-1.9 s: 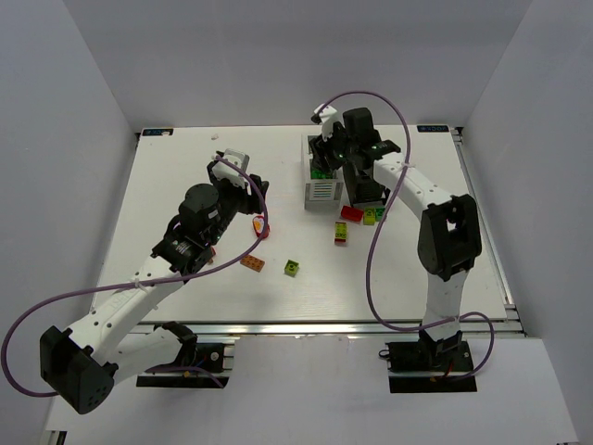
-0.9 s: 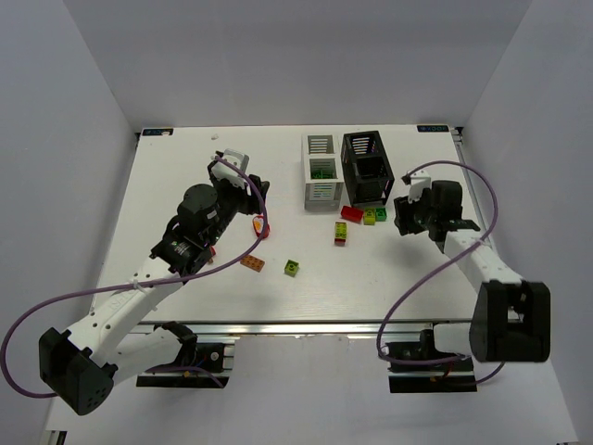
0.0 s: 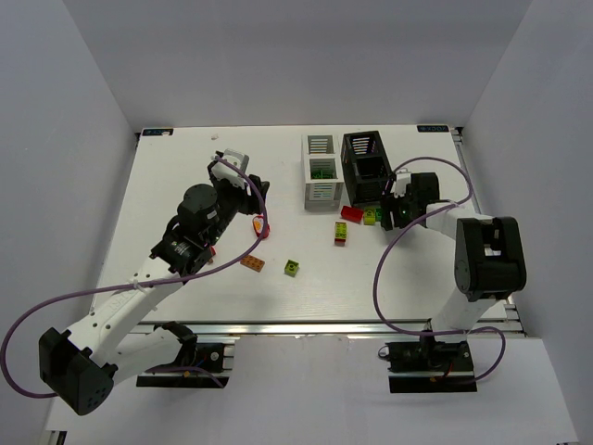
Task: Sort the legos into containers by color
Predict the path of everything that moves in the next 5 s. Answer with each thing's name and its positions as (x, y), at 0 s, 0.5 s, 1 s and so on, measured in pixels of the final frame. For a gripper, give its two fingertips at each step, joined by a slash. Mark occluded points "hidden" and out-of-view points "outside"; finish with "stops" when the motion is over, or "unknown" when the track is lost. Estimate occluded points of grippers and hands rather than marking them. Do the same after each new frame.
dark green square brick: (381, 214) hidden hidden hidden (378, 213) (339, 187) (320, 173) hidden hidden hidden hidden
robot's left gripper: (245, 174)/(268, 182) (245, 174)/(268, 182) (245, 174)/(268, 182) (244, 174)/(268, 182) (244, 174)/(268, 182) (244, 174)/(267, 182) (244, 174)/(267, 182) (243, 174)/(270, 183) (252, 184)/(281, 193) (262, 201)/(279, 206) (280, 230)/(303, 240)
robot's right gripper: (382, 224)/(400, 219) (374, 221)/(392, 216) (372, 217)/(388, 213) (377, 217)/(386, 214) (377, 218)/(385, 213) (331, 185)/(337, 177) (321, 172)/(328, 166) (320, 173)/(335, 161) (352, 185)/(362, 174) (359, 211)/(372, 198) (359, 212)/(371, 201)

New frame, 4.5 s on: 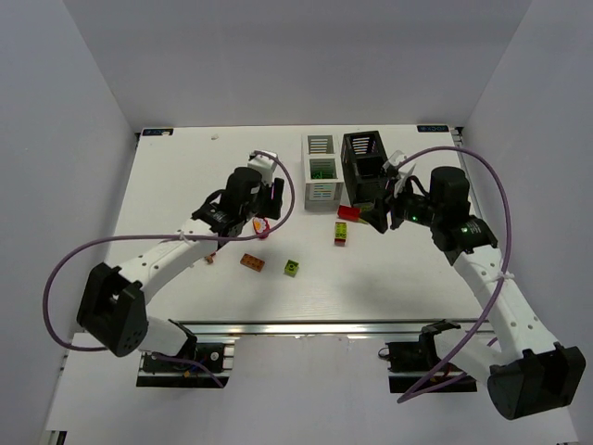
robot's left gripper: (260, 196)/(281, 202) (278, 223)/(301, 233) (279, 252)/(300, 263) (284, 262)/(301, 273) (285, 264)/(294, 269) (290, 208)/(301, 212) (323, 140)/(334, 143) (317, 143)/(328, 146) (315, 142)/(325, 145) (310, 140)/(329, 144) (280, 164)/(297, 167)
robot's right gripper: (359, 213)/(370, 200) (358, 213)/(371, 202) (359, 212)/(372, 201) (359, 212)/(372, 201) (359, 213)/(372, 201) (361, 211)/(371, 202) (361, 208)/(361, 208) (363, 205)/(363, 205) (363, 206)/(363, 206) (362, 206)/(364, 205) (343, 226)/(363, 211)

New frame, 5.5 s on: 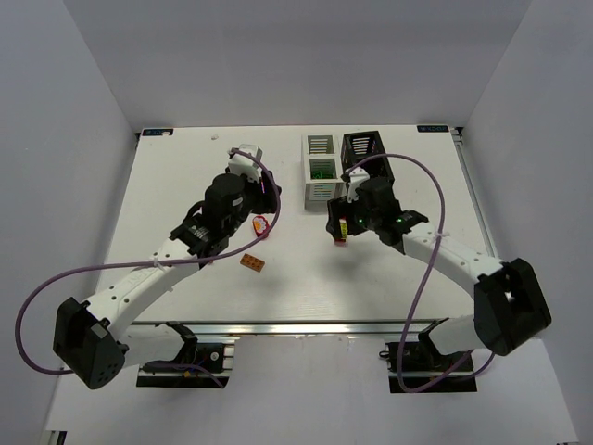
red curved brick: (340, 235) (340, 235) (340, 235) (340, 235) (331, 220) (333, 227) (335, 239) (335, 241) (331, 240) stops
robot's left gripper: (260, 184)/(280, 188) (257, 182)/(278, 186) (257, 182)/(278, 186) (259, 182)/(279, 186) (269, 185)/(291, 192) (297, 200)/(314, 220) (311, 211)/(319, 236) (318, 219)/(322, 243) (324, 228)/(327, 251) (328, 240)/(329, 248) (326, 237)/(327, 246)
robot's right gripper: (327, 227)/(350, 218) (327, 233)/(350, 225) (329, 232)/(346, 226) (332, 232)/(345, 227) (329, 220)/(338, 216) (338, 224)/(342, 217) (339, 241)/(339, 231) (339, 242)/(339, 232) (335, 241)/(334, 231) stops

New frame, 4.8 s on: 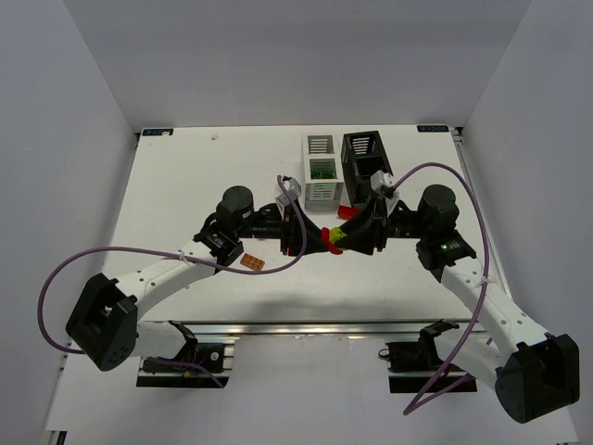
lime oblong brick: (337, 236) (341, 228) (332, 188) (319, 141) hidden hidden hidden hidden hidden hidden hidden
red curved brick: (331, 240) (326, 237) (306, 216) (282, 191) (277, 188) (275, 187) (284, 192) (300, 204) (310, 216) (324, 201) (365, 162)
robot's left gripper: (328, 240)/(329, 248) (324, 236)/(326, 245) (313, 222)/(317, 230) (276, 190)/(285, 195) (268, 187)/(277, 191) (268, 187)/(278, 191) (275, 189)/(284, 193) (296, 205)/(301, 214) (306, 218)/(309, 228) (322, 194)/(327, 202) (361, 160)/(368, 167)
robot's right gripper: (334, 241)/(334, 232) (334, 238)/(335, 228) (339, 207)/(343, 198) (317, 144)/(324, 136) (309, 136)/(317, 130) (313, 146)/(327, 136) (324, 165)/(337, 143) (333, 235)/(332, 202) (329, 229)/(329, 199) (394, 158)/(394, 158) (435, 162)/(435, 162)

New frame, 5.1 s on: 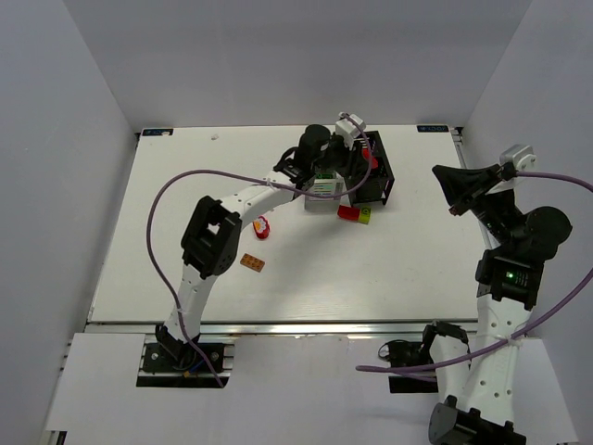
red curved brick: (369, 158) (372, 159) (370, 180) hidden hidden hidden hidden (369, 188) hidden hidden hidden
robot's left gripper: (363, 158)/(370, 164) (363, 158)/(371, 163) (360, 160)/(374, 169) (303, 166)/(321, 175) (248, 192)/(258, 195) (258, 201)/(265, 203) stops
robot's right gripper: (435, 165)/(435, 165) (434, 170)/(434, 170) (432, 171)/(432, 171) (388, 196)/(402, 170) (336, 236)/(345, 216) (362, 215)/(375, 206) (364, 217)/(386, 211) (362, 217)/(384, 214) (358, 221)/(379, 217) stops

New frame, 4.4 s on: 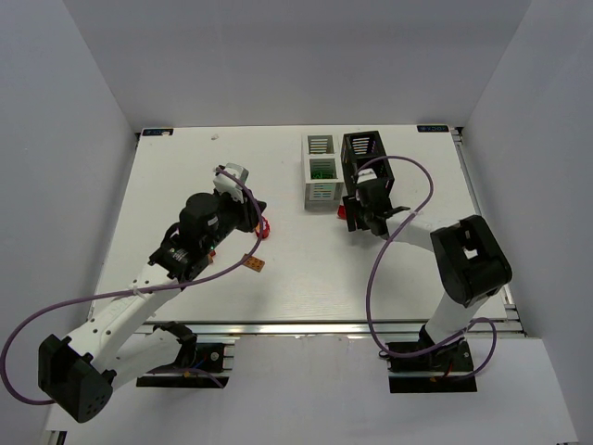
lime square brick: hidden hidden hidden hidden hidden hidden (335, 202) (311, 145) (314, 140) (315, 150) (315, 150)
robot's left gripper: (257, 200)/(265, 203) (257, 200)/(265, 202) (257, 200)/(264, 202) (257, 200)/(264, 202) (257, 200)/(264, 202) (258, 200)/(266, 203) (258, 201)/(265, 204) (257, 201)/(265, 204) (257, 201)/(265, 204) (256, 201)/(265, 204) (224, 203)/(254, 198)
robot's right gripper: (353, 220)/(374, 216) (355, 221)/(376, 217) (360, 219)/(380, 215) (362, 218)/(376, 215) (363, 217)/(372, 215) (363, 217)/(372, 215) (335, 194)/(341, 187) (314, 152)/(321, 145) (316, 142)/(324, 136) (317, 145)/(331, 135) (334, 180)/(350, 165)

